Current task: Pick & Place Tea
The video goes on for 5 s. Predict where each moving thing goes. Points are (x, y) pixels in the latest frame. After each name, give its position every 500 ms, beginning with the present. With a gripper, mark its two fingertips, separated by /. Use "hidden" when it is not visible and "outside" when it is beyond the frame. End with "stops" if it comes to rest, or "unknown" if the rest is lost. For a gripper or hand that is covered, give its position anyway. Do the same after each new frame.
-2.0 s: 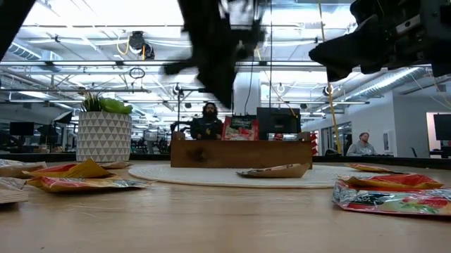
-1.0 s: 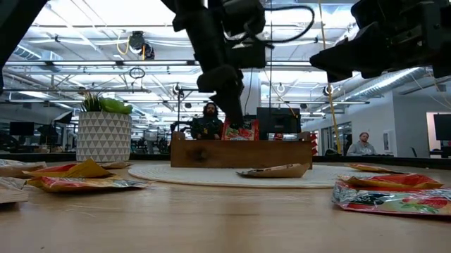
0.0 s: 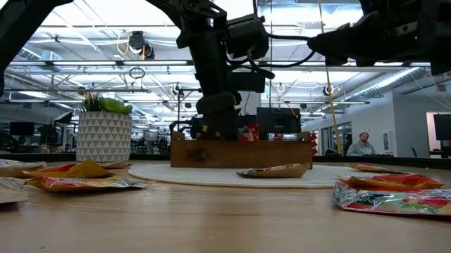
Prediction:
yellow tea packet: (373, 169) (373, 169) (373, 169) (373, 169) (373, 169) (373, 169) (374, 169) (377, 169) (381, 170) stops
robot's left gripper: (237, 148)/(237, 148) (245, 141)/(245, 141) (246, 136)/(246, 137) (247, 136)/(247, 136) (245, 144)/(245, 144) (242, 152)/(242, 152) (240, 145)/(240, 145) (241, 151)/(241, 151) (246, 122)/(246, 123) (263, 32)/(263, 31) outside
robot's right gripper: (309, 43)/(304, 45) (309, 44)/(304, 46) (309, 44)/(304, 46) (309, 44)/(304, 46) (306, 48)/(301, 50) (306, 50)/(301, 52) (306, 50)/(302, 52) (306, 50)/(302, 52) (306, 51)/(302, 52) (315, 33)/(309, 37) (370, 31)/(339, 45)

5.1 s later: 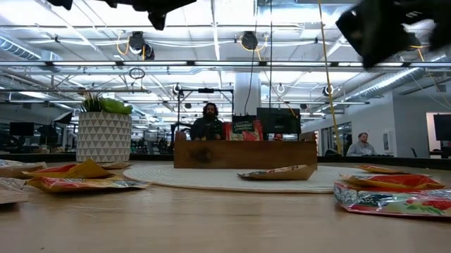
red strawberry tea packet: (398, 200) (398, 200) (397, 203) (404, 205) (448, 213) hidden hidden (438, 193) (439, 193) (440, 186) (418, 155)
yellow and red tea packet: (394, 183) (394, 183) (395, 184) (395, 184) (396, 185) (396, 185) (364, 179) (342, 176) stops
robot's right gripper: (426, 53)/(368, 71) (444, 161)/(370, 154) outside/(409, 240) (414, 234)/(413, 233) outside outside outside/(395, 173) outside/(404, 158) outside/(431, 190) outside outside

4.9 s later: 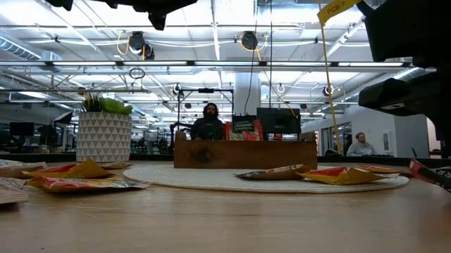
red strawberry tea packet: (440, 177) (354, 93) (251, 58) (234, 56) (228, 46) (220, 30) (216, 29) (214, 35) (209, 44) (204, 64) (220, 95)
robot's left gripper: outside outside outside (213, 41)/(217, 34) (221, 28)/(227, 15) (219, 29)/(224, 17) (219, 30)/(223, 18) (217, 33)/(221, 22) (216, 33)/(216, 33) (200, 47)/(200, 47) (221, 81)/(221, 81)
robot's right gripper: outside (354, 111)/(351, 111) (248, 67)/(248, 66) (234, 67)/(235, 67) (231, 58)/(232, 57) (220, 31)/(221, 31) (219, 40)/(220, 40) (220, 41)/(221, 41) (218, 53)/(220, 53) (241, 83)/(243, 83) (293, 46)/(293, 48)

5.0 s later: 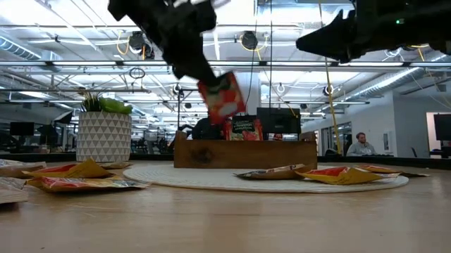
red strawberry tea packet: (222, 97) (244, 98) (242, 125) (243, 130) (244, 138) stops
robot's left gripper: (220, 85)/(220, 85) (243, 87)/(243, 87) (241, 110)/(241, 110) (243, 120)/(243, 120) (247, 126)/(248, 126) (247, 127)/(247, 126) (248, 121)/(253, 116) (247, 114)/(251, 109) (251, 106)/(251, 106) (251, 119)/(251, 119) (250, 135)/(250, 135)
robot's right gripper: (295, 46)/(295, 48) (307, 48)/(307, 50) (312, 46)/(312, 47) (312, 46)/(312, 47) (312, 48)/(312, 49) (312, 49)/(312, 50) (312, 51)/(312, 52) (313, 54)/(312, 56) stops

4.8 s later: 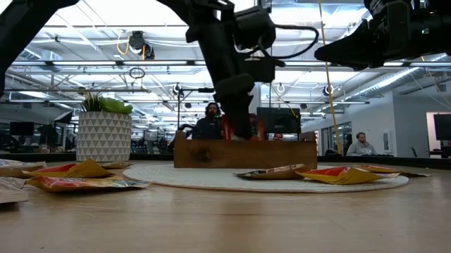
yellow and red tea packet: (342, 176) (342, 176) (342, 176) (342, 176) (342, 176) (342, 176) (342, 176) (344, 176) (358, 177) (354, 178) (354, 178)
yellow tea packet: (386, 171) (386, 171) (386, 171) (386, 171) (386, 171) (386, 171) (387, 171) (391, 172) (410, 171) (407, 154) (319, 122)
brown tea packet: (276, 173) (276, 173) (276, 173) (276, 173) (276, 173) (276, 173) (276, 173) (277, 173) (286, 174) (281, 174) (281, 174)
round white placemat: (264, 177) (264, 177) (264, 177) (264, 177) (264, 177) (264, 177) (264, 177) (265, 177) (275, 179) stops
robot's left gripper: (250, 136)/(250, 136) (253, 129)/(254, 128) (246, 95)/(247, 94) (249, 77)/(249, 77) (218, 23)/(218, 23) (200, 19)/(200, 17) stops
robot's right gripper: (313, 55)/(312, 56) (313, 55)/(312, 56) (313, 57)/(313, 58) (314, 62)/(313, 63) (321, 65)/(319, 67) (312, 49)/(311, 51) (378, 149)/(381, 144) (371, 178)/(379, 174) (403, 189)/(408, 185) (381, 143)/(381, 143) (286, 91)/(286, 91)

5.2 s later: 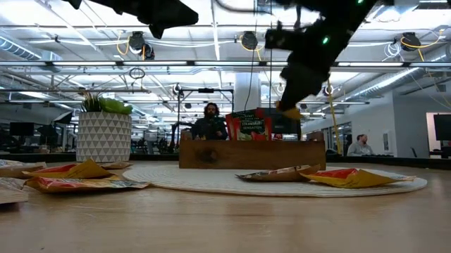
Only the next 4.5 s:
red strawberry tea packet: (253, 138) (253, 138) (253, 138) (253, 138) (253, 138) (256, 138) (259, 138) (261, 138) stops
red strawberry tea packet: (246, 136) (246, 136) (246, 136) (246, 136) (246, 136) (249, 136) (251, 136) (253, 136) (255, 136) (257, 136)
wooden box: (252, 154) (252, 154) (252, 154) (252, 154) (253, 154) (255, 154) (257, 154) (259, 154) (260, 154) (263, 154)
robot's right gripper: (280, 111)/(280, 111) (279, 138)/(279, 137) (278, 142)/(278, 135) (279, 104)/(280, 98) (297, 116)/(294, 118) (293, 143)/(293, 143) (300, 165)/(300, 165) (289, 149)/(289, 149) (296, 156)/(296, 156) (295, 157)/(295, 157)

